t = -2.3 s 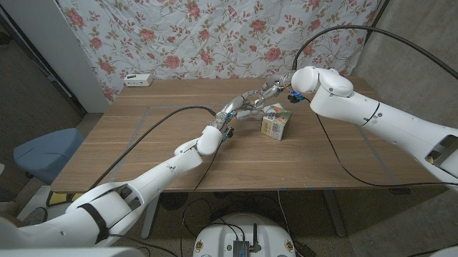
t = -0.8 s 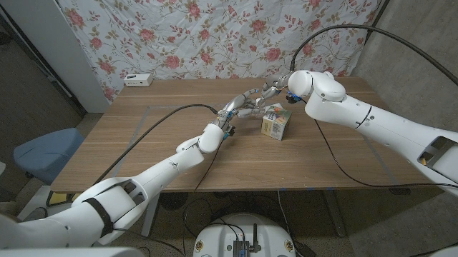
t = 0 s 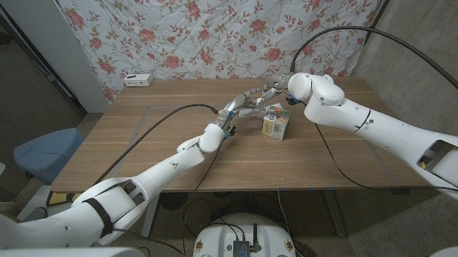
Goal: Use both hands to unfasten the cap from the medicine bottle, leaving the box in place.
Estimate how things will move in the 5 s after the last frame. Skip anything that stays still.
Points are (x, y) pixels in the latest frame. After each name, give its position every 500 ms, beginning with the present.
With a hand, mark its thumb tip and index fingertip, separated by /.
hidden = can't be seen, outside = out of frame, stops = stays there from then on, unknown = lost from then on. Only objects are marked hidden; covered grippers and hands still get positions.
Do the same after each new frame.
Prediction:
right robot hand: (258, 106)/(263, 97) (259, 106)/(262, 98) (259, 107)/(259, 98) (259, 107)/(258, 98) (260, 107)/(257, 98) (261, 106)/(256, 97) (263, 105)/(256, 98) (263, 104)/(255, 98) stops

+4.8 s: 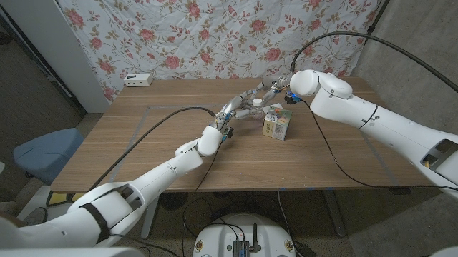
right robot hand: (263, 104)/(253, 99) (262, 104)/(252, 99) (260, 106)/(252, 98) (257, 106)/(254, 97) stops

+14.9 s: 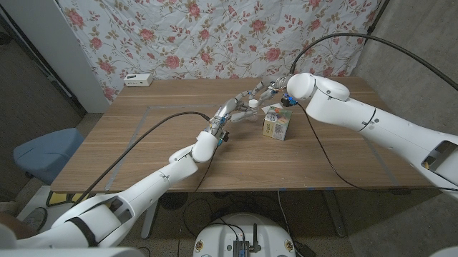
right robot hand: (259, 104)/(248, 98) (260, 104)/(248, 97) (260, 104)/(249, 97) (259, 105)/(251, 95) (257, 105)/(254, 94) (251, 103)/(255, 95) stops

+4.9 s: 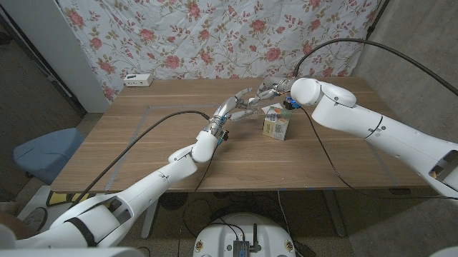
right robot hand: (250, 105)/(257, 96) (250, 104)/(257, 96) (251, 105)/(256, 96) (252, 106)/(256, 97) (253, 106)/(255, 97) (254, 106)/(252, 96) (256, 106)/(250, 96) stops

